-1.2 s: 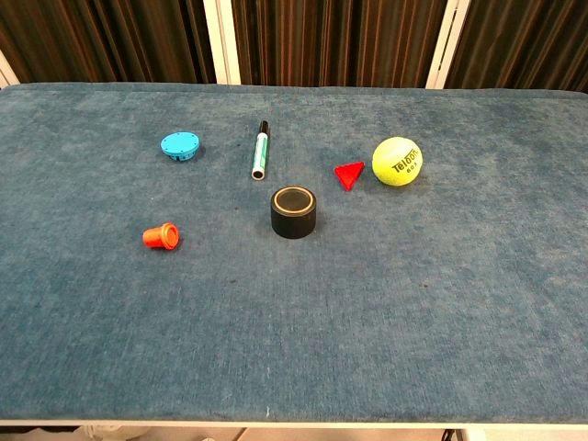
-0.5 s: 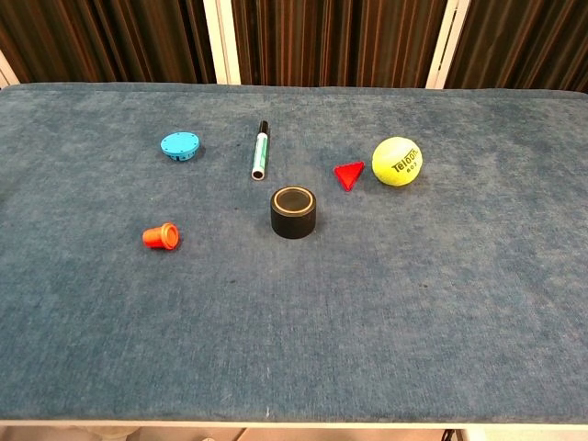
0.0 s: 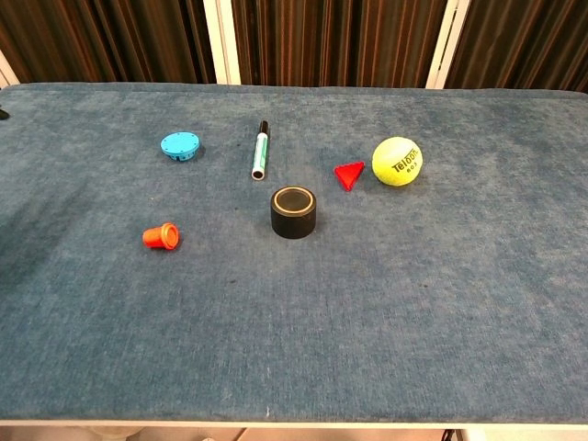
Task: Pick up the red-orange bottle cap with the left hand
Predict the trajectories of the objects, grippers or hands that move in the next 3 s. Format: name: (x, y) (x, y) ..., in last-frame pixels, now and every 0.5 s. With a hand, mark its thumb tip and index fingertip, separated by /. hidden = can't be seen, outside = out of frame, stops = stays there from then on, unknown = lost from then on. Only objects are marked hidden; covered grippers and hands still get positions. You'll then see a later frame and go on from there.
red-orange bottle cap: (161, 237) (161, 237) (161, 237) (161, 237) (161, 238) (160, 234) (136, 148)
left robot hand: outside (60, 215)/(93, 166) (141, 250)/(171, 216) (151, 250)/(175, 223) (151, 248)/(169, 227) (149, 243)/(163, 224) (124, 161)/(140, 134)

